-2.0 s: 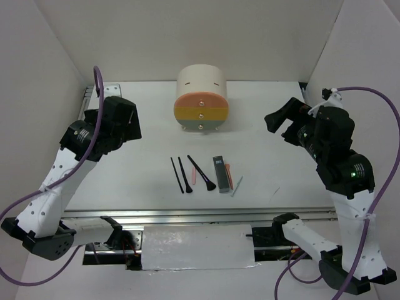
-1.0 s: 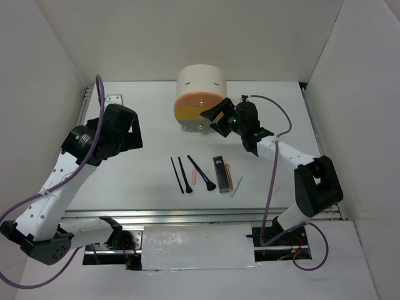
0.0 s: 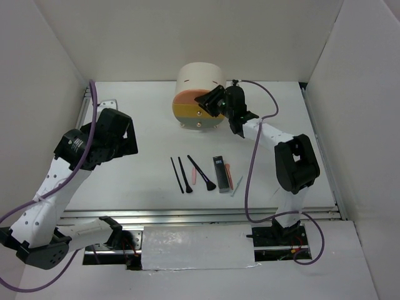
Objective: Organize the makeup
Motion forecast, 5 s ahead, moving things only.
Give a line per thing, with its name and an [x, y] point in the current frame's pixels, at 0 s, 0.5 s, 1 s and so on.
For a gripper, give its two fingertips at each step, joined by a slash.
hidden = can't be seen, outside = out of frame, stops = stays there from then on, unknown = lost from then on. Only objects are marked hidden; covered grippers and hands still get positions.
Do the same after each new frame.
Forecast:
orange drawer: [199, 97] [202, 93] [203, 92] [203, 95] [204, 100] [204, 103] stops
robot's left gripper: [103, 150]/[131, 145] [103, 150]/[130, 145] [103, 151]/[130, 146] [102, 152]/[130, 147] [105, 153]/[133, 148] [107, 154]/[134, 149] [107, 156]/[134, 152] [114, 157]/[140, 155] [116, 156]/[142, 153] [113, 157]/[139, 155] [112, 157]/[138, 154]
robot's right gripper: [197, 98]/[201, 103] [203, 93]/[206, 97] [202, 93]/[205, 96] [202, 97]/[204, 100] [203, 105]/[205, 108] [201, 104]/[209, 115] [221, 109]/[232, 120] [238, 152]/[252, 163] [238, 170]/[250, 178] [236, 177]/[245, 182] [240, 179]/[242, 181]

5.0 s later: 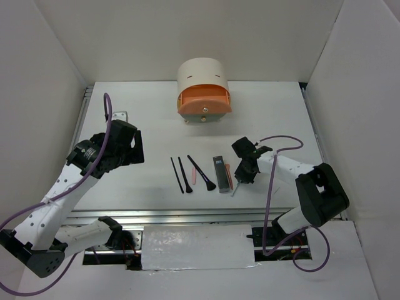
light blue makeup stick: [237, 186] [237, 182] [235, 162] [219, 104] [206, 90] [206, 98] hidden hidden hidden hidden hidden
robot's left gripper: [112, 157]/[138, 154] [112, 158]/[138, 155] [112, 158]/[138, 155] [114, 156]/[140, 154] [114, 159]/[140, 156] [115, 164]/[141, 161] [127, 163]/[152, 161] [172, 167]/[193, 168] [189, 173]/[204, 175] [189, 176]/[202, 177] [190, 177]/[199, 178]
robot's right gripper: [240, 179]/[242, 181] [241, 180]/[241, 180] [241, 160]/[241, 160] [227, 88]/[227, 88] [209, 77]/[209, 77] [207, 75]/[212, 82] [216, 80]/[225, 87] [240, 130]/[250, 136] [249, 138]/[260, 144] stops

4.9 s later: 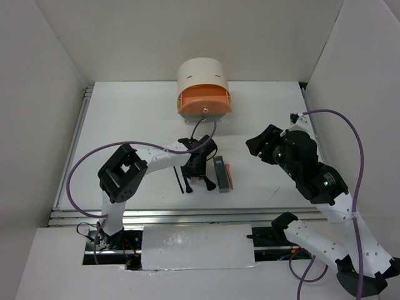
orange drawer: [204, 104] [204, 104] [204, 104] [204, 104] [204, 104] [204, 104] [205, 104] [205, 104] [205, 104] [204, 100] [204, 95]
pink makeup stick: [194, 176] [193, 176] [195, 167] hidden [202, 76] [205, 79] hidden hidden hidden hidden hidden
robot's left gripper: [189, 177]/[200, 178] [191, 177]/[196, 178] [192, 169]/[197, 169] [196, 116]/[201, 115] [201, 81]/[206, 79] [208, 80]/[212, 78] [202, 91]/[211, 86] [197, 86]/[215, 76] [133, 110]/[156, 98] [114, 149]/[138, 139] [113, 149]/[138, 140]
robot's right gripper: [247, 140]/[259, 145] [247, 138]/[259, 143] [246, 137]/[258, 143] [246, 129]/[258, 135] [245, 129]/[257, 134] [244, 132]/[256, 137] [242, 132]/[255, 136] [239, 131]/[251, 135] [215, 133]/[215, 133] [200, 107]/[200, 107] [197, 105]/[197, 105]

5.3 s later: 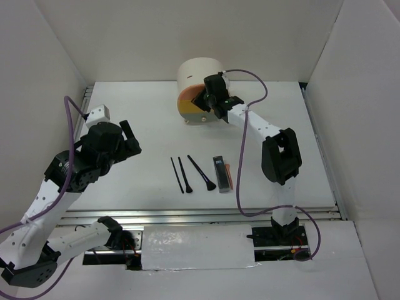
yellow drawer: [203, 106] [204, 106] [204, 106] [203, 106] [203, 105] [202, 107] [200, 112] [200, 115] stops
robot's left gripper: [113, 150]/[137, 141] [111, 155]/[135, 145] [114, 156]/[139, 148] [115, 158]/[140, 149] [117, 158]/[141, 151] [118, 157]/[143, 149] [120, 159]/[144, 151] [119, 162]/[143, 154] [123, 163]/[147, 157] [173, 157]/[197, 156] [213, 160]/[235, 159]
robot's right gripper: [194, 100]/[194, 100] [199, 112]/[203, 116] [209, 108]/[214, 115] [202, 105]/[206, 112] [201, 106]/[203, 108] [200, 109]/[201, 112] [198, 116]/[200, 119] [197, 122]/[200, 126] [197, 120]/[203, 129] [232, 117]/[246, 133] [258, 139]/[273, 157]

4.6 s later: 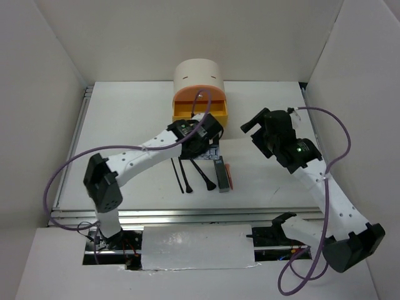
dark rectangular makeup box: [221, 174] [221, 174] [219, 174] [224, 153] [210, 111] [203, 88] [202, 84] [201, 93] [199, 99] [199, 106] [201, 112]
robot's left gripper: [190, 157]/[213, 157] [212, 164]/[233, 163] [213, 173]/[223, 172] [217, 159]/[229, 158] [209, 106]/[222, 105] [194, 82]/[201, 72] [201, 90]/[203, 79] [198, 98]/[199, 88] [195, 104]/[196, 93] [194, 107]/[195, 97] [196, 107]/[198, 87]
robot's right gripper: [243, 125]/[258, 142] [255, 144]/[270, 160] [249, 151]/[266, 164] [250, 150]/[268, 163] [251, 145]/[269, 159] [253, 144]/[270, 157] [256, 144]/[273, 158] [256, 146]/[274, 158] [255, 148]/[273, 160] stops

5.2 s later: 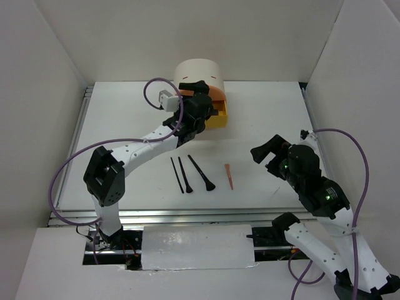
cream round drawer organizer: [199, 92] [199, 92] [199, 92] [199, 90] [199, 87] [199, 86] [200, 85] [200, 83] stops
orange drawer: [199, 93] [199, 93] [199, 93] [199, 92] [199, 88] [199, 88] [200, 87] [200, 84] stops
yellow drawer: [200, 116] [200, 116] [200, 116] [198, 113] [199, 109] [199, 107] [200, 104] [201, 100] stops
dark rectangular makeup box: [201, 112] [201, 112] [201, 112] [200, 110] [201, 105] [201, 102] [201, 98] [201, 93] hidden hidden hidden
robot's left gripper: [196, 100]/[201, 81] [136, 104]/[151, 90] [113, 148]/[136, 141] [102, 155]/[127, 147] [108, 156]/[132, 149] [108, 158]/[132, 151] [108, 160]/[133, 153] [109, 162]/[134, 155] [109, 163]/[134, 157] stops
robot's right gripper: [252, 148]/[269, 160] [228, 151]/[228, 151] [201, 123]/[201, 123] [196, 119]/[196, 119] [196, 113]/[196, 113] [199, 108]/[200, 109] [201, 103]/[202, 105] [198, 97]/[200, 100] [200, 93]/[202, 96] [203, 98]/[203, 98] [204, 95]/[204, 95]

